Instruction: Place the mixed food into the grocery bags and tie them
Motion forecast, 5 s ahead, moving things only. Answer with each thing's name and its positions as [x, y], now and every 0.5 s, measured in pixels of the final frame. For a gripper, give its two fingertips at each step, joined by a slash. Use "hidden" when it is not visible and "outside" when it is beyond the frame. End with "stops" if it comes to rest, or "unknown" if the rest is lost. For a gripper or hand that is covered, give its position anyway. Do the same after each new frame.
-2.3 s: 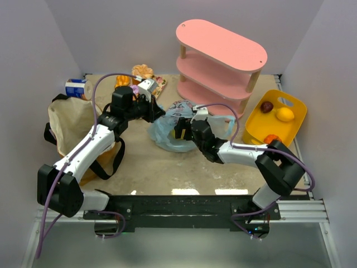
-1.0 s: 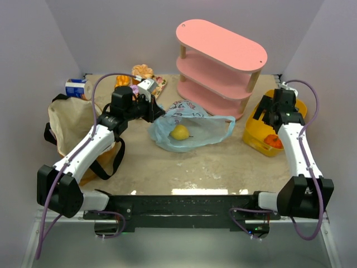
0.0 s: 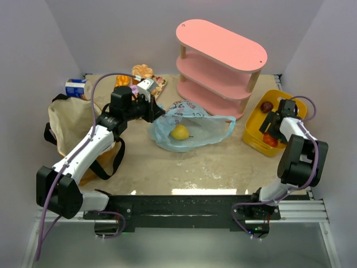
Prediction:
small orange pumpkin: [271, 140] [268, 133] [261, 127] [243, 126] [217, 129] [204, 138] [198, 124] [195, 124] [195, 127] stops
robot's left gripper: [165, 112]/[165, 112] [165, 111]/[165, 111] [164, 110]/[164, 110] [165, 111]/[165, 111] [165, 112]/[165, 112] [166, 114]/[166, 114] [170, 116]/[170, 116] stops
robot's right gripper: [264, 133]/[281, 141] [259, 134]/[273, 142] [249, 114]/[264, 121] [240, 109]/[255, 113] [205, 121]/[218, 119] [192, 133]/[206, 132] [189, 116]/[203, 118] [189, 115]/[202, 118] [187, 116]/[204, 118] [223, 106]/[241, 107] [264, 110]/[276, 117]

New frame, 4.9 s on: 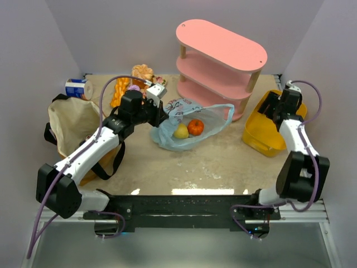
dark purple plum: hidden [267, 107] [267, 107] hidden [209, 130] hidden hidden [182, 118] stops
robot's right gripper: [262, 108]/[275, 115] [266, 105]/[276, 112] [263, 106]/[272, 114] [263, 108]/[270, 114] [236, 110]/[246, 110] [195, 133]/[204, 133] [179, 117]/[195, 117] [205, 119]/[223, 118] [260, 109]/[279, 114] [275, 109]/[293, 108] [278, 115]/[296, 113]

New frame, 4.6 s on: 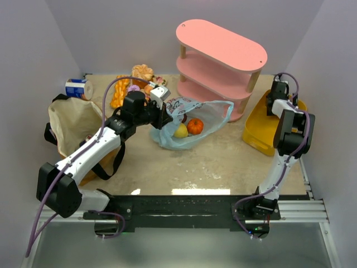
light blue plastic bag: [189, 123] [189, 123] [189, 123] [189, 123] [189, 123] [187, 121] [186, 121] [186, 121] [191, 124] [203, 131] [203, 134]
yellow pear: [180, 131] [180, 131] [180, 131] [180, 131] [180, 131] [178, 130] [177, 130] [177, 130] [182, 133] [193, 140] [196, 143]
dark purple plum: [182, 118] [182, 118] [182, 118] [182, 118] [182, 118] hidden hidden hidden hidden [203, 134] [203, 134]
yellow lemon: hidden hidden hidden [228, 115] hidden [186, 117] [186, 116] [186, 115] [194, 120] [213, 132] [214, 133]
robot's left gripper: [173, 119]/[173, 119] [173, 119]/[173, 119] [173, 119]/[173, 119] [171, 117]/[171, 117] [167, 116]/[167, 116] [166, 115]/[166, 115] [162, 113]/[162, 113] [162, 113]/[162, 113] [160, 108]/[160, 108] [161, 98]/[166, 100] [138, 73]/[156, 79]
robot's right gripper: [277, 114]/[296, 113] [281, 113]/[295, 112] [278, 114]/[292, 114] [239, 105]/[255, 106] [195, 129]/[207, 126] [176, 114]/[192, 109] [189, 118]/[204, 110] [216, 117]/[232, 115] [223, 113]/[223, 113] [230, 103]/[230, 103] [228, 114]/[228, 114]

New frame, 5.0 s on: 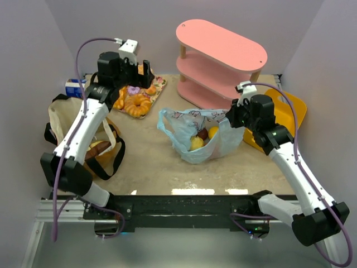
small orange pumpkin: hidden [207, 147] [207, 147] [207, 147] [208, 147] hidden hidden hidden hidden hidden [214, 141]
ring-shaped golden bread: [137, 106] [137, 106] [137, 106] [140, 104] [162, 92] [195, 133] [204, 141] [206, 143] [208, 149] [207, 147] [205, 140]
robot's left gripper: [136, 71]/[154, 77] [140, 102]/[152, 106] [142, 104]/[152, 107] [147, 102]/[149, 103] [169, 98]/[170, 99] [201, 145]/[201, 147] [204, 142]/[204, 143] [200, 121]/[206, 135] [156, 127]/[171, 134] [168, 150]/[175, 152] [174, 105]/[174, 105]
robot's right gripper: [227, 114]/[227, 114] [223, 115]/[223, 115] [222, 115]/[223, 115] [226, 117]/[226, 117] [229, 120]/[229, 120] [233, 122]/[233, 122] [237, 125]/[237, 125] [237, 125]/[237, 125] [237, 125]/[237, 125] [237, 125]/[237, 125] [249, 106]/[249, 106]

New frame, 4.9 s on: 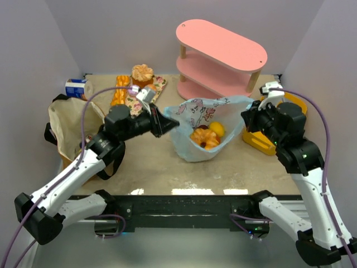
light blue plastic bag: [206, 128] [206, 133] [205, 136] [204, 135] [203, 135] [203, 135] [203, 135] [203, 135] [204, 136] stops
dark purple plum: [203, 130] hidden [204, 139] [204, 139] [204, 138] [204, 138] [204, 138] [204, 138] [204, 139] [204, 140] [206, 141]
yellow lemon: [216, 130] hidden hidden [218, 142] stops
small round bun: [150, 89] hidden hidden [150, 89] [150, 89] hidden hidden [163, 80] [184, 96] [206, 117] [214, 128]
robot's left gripper: [179, 122]/[179, 122] [174, 109]/[174, 109] [147, 65]/[163, 78] [139, 83]/[149, 83] [144, 88]/[153, 88] [144, 91]/[155, 89] [149, 91]/[152, 90] [157, 90]/[160, 91] [167, 84]/[171, 86] [207, 127]/[209, 130] [207, 125]/[215, 138]
robot's right gripper: [243, 112]/[243, 112] [247, 112]/[248, 112] [249, 112]/[249, 112] [245, 113]/[245, 113] [241, 113]/[241, 113] [239, 113]/[239, 113] [238, 113]/[238, 113] [240, 113]/[240, 113] [243, 116]/[243, 116] [244, 118]/[244, 118] [245, 122]/[246, 122]

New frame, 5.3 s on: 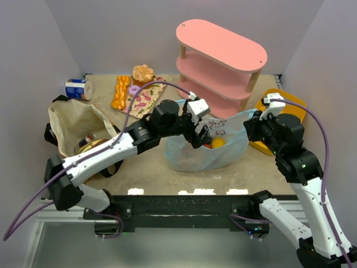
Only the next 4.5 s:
robot's left gripper: [202, 120]/[212, 137] [165, 91]/[180, 109] [166, 104]/[178, 121] [165, 104]/[177, 122] [167, 109]/[179, 124] [167, 109]/[178, 124] [175, 114]/[182, 125] [179, 121]/[179, 121] stops
robot's right gripper: [245, 121]/[246, 121] [241, 108]/[263, 103] [198, 109]/[209, 99] [188, 110]/[193, 106] [186, 108]/[186, 108] [178, 110]/[178, 110] [171, 111]/[171, 111] [171, 115]/[178, 105] [174, 109]/[187, 96] [168, 113]/[180, 105]

